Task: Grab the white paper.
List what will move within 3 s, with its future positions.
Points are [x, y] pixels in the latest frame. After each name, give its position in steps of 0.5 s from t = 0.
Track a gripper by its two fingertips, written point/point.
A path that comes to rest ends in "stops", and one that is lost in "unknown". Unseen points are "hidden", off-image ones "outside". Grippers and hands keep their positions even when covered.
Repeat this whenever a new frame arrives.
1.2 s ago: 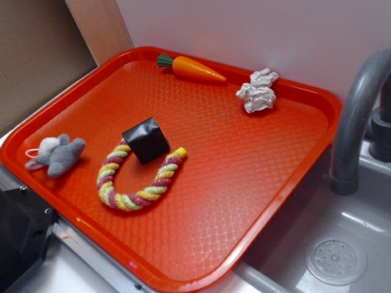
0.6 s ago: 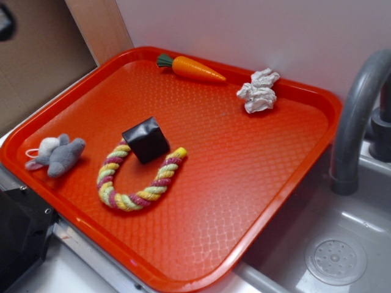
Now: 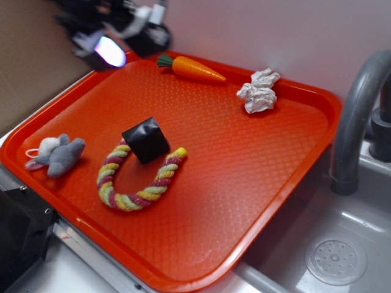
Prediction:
crumpled white paper: [258, 92] [258, 92] [261, 91] [264, 95] [265, 101] [204, 66] [87, 1]
robot's right gripper: [120, 63]/[156, 50] [203, 70]/[248, 60] [245, 79]/[291, 71] [246, 84]/[291, 83] [258, 92]/[288, 94] [215, 62]/[236, 64] outside

